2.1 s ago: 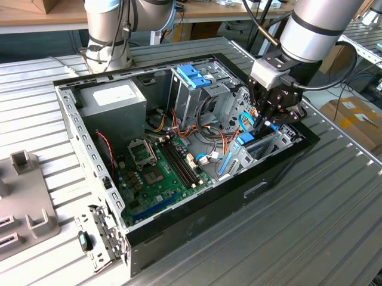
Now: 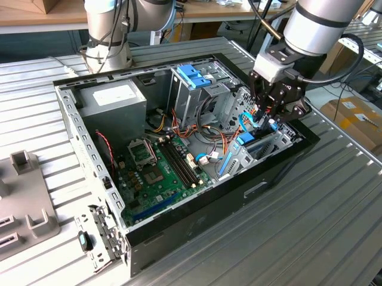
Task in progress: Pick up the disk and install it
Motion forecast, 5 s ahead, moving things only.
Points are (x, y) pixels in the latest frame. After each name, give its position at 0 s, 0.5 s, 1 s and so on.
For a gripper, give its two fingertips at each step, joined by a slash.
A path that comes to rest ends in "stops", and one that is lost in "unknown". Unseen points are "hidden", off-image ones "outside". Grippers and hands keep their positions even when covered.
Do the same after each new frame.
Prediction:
gripper: (259, 120)/(266, 126) (261, 117)/(267, 123) (261, 117)/(268, 123) (261, 117)/(268, 123) (262, 117)/(268, 123) (262, 117)/(268, 123) (262, 117)/(268, 123) (262, 117)/(268, 123) (263, 116)/(269, 122) (264, 114)/(270, 120) (265, 114)/(271, 120)

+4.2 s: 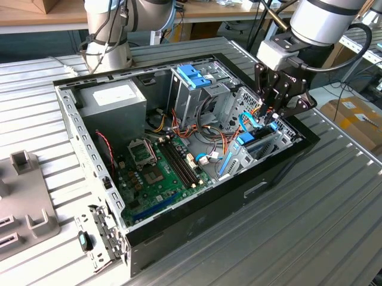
SATA power cable plug: (276, 111) (277, 111) (279, 111) (282, 111) (283, 111) stops
gripper: (263, 115)/(270, 121) (264, 114)/(270, 120) (266, 113)/(272, 119) (271, 111)/(278, 117) (276, 109)/(283, 115) (279, 108)/(285, 113) (279, 107)/(286, 113) (280, 107)/(287, 112) (280, 106)/(287, 112) (281, 105)/(289, 110) (282, 104)/(290, 109)

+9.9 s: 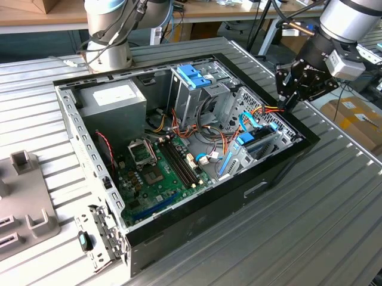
gripper: (281, 105)/(289, 107) (281, 105)/(289, 107) (281, 105)/(289, 107) (283, 105)/(287, 106) (283, 105)/(288, 106) (284, 106)/(287, 106) (285, 104)/(287, 105) (287, 102)/(289, 102) (288, 99)/(291, 100) (285, 101)/(288, 101) (284, 101)/(287, 102)

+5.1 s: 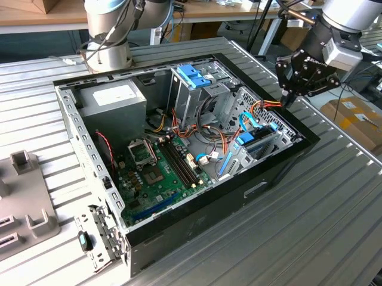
gripper: (285, 101)/(287, 102) (285, 102)/(288, 103) (285, 102)/(288, 103) (286, 102)/(289, 104) (286, 102)/(289, 104) (287, 103)/(289, 104) (287, 103)/(290, 105) (287, 104)/(290, 105) (288, 104)/(290, 106) (287, 104)/(290, 106) (281, 107)/(284, 109)

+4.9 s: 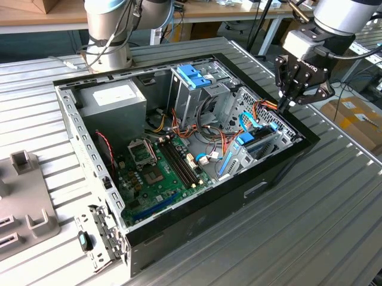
SATA power cable plug: (279, 110) (276, 112) (273, 114) (269, 115) (268, 116) (267, 117) (266, 118) (265, 120) stops
gripper: (283, 106)/(285, 108) (276, 109)/(279, 111) (273, 112)/(275, 114) (273, 112)/(275, 114) (272, 112)/(274, 114) (271, 113)/(273, 115) (271, 114)/(273, 116) (270, 116)/(272, 118) stops

